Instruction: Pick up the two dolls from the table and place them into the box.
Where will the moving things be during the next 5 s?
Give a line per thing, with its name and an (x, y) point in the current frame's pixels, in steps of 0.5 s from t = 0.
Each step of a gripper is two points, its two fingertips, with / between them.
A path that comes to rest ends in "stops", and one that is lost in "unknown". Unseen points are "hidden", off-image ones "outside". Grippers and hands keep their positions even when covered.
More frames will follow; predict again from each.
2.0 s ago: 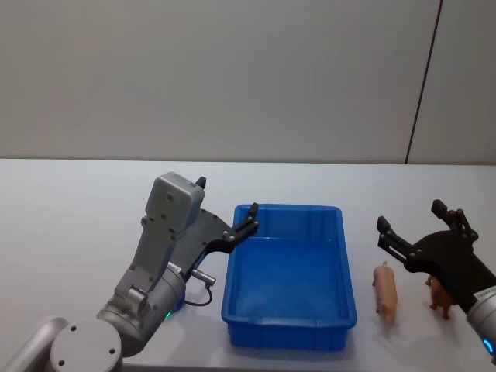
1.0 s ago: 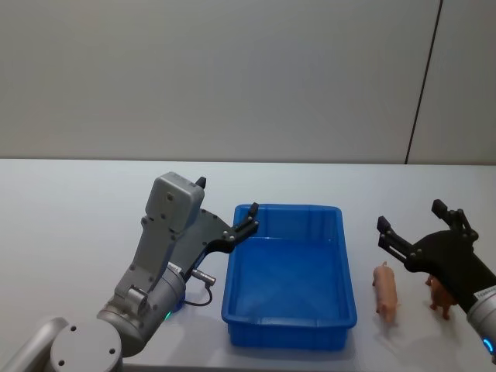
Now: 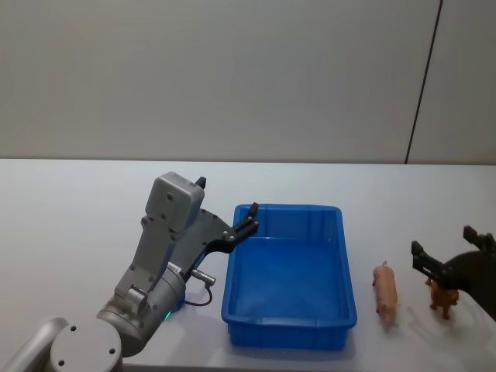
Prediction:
brown toy lion: (442, 290) (442, 290) (442, 290) (443, 283) (446, 265) (434, 233) (381, 219) (320, 246) (296, 270) (291, 292) (295, 291)
robot's right gripper: (412, 249)/(461, 233) (418, 277)/(465, 262) (415, 295)/(460, 280) (422, 298)/(454, 288) (431, 285)/(452, 279) (416, 243)/(437, 236) (362, 233)/(382, 223) (304, 264)/(322, 252) (280, 272)/(302, 257) (265, 268)/(306, 243) (295, 251)/(339, 229)

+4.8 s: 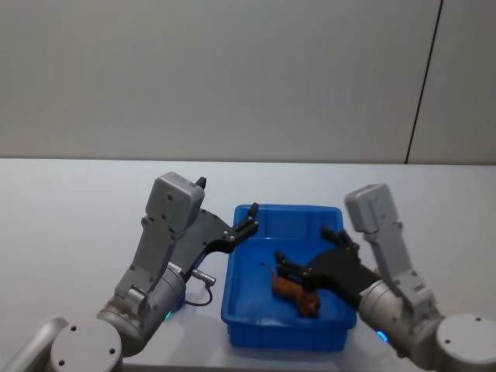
pink toy pig: (385, 292) (385, 292) (385, 292) (385, 292) (385, 292) (388, 290) (390, 260) (390, 224) (353, 209) (318, 257) (305, 259)
robot's right gripper: (278, 257)/(321, 233) (324, 248)/(369, 229) (359, 261)/(405, 244) (368, 285)/(412, 268) (364, 301)/(407, 284) (373, 301)/(398, 291) (385, 284)/(402, 279) (385, 238)/(402, 233) (345, 220)/(362, 213) (306, 238)/(326, 229) (296, 234)/(335, 216)

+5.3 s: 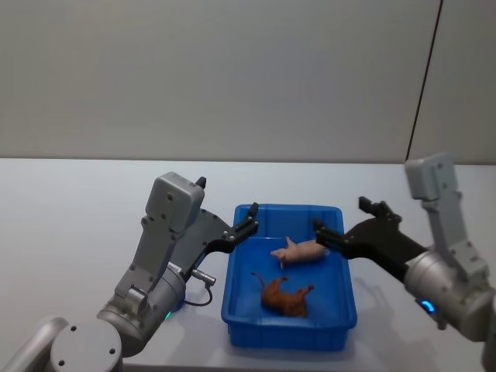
round blue toy: (170, 296) (170, 296) (170, 296) (170, 296) (170, 296) (170, 296) (170, 296) (170, 296) (170, 295) (199, 267) (228, 239)
robot's left gripper: (200, 180)/(250, 204) (200, 180)/(250, 204) (191, 189)/(239, 216) (140, 229)/(190, 254) (127, 250)/(175, 273) (135, 257)/(179, 278) (141, 264)/(181, 285) (150, 272)/(184, 292) (161, 280)/(181, 293) (160, 254)/(177, 265) (200, 215)/(213, 225)
robot's right gripper: (314, 225)/(357, 205) (348, 223)/(391, 202) (359, 223)/(402, 203) (363, 223)/(406, 203) stops

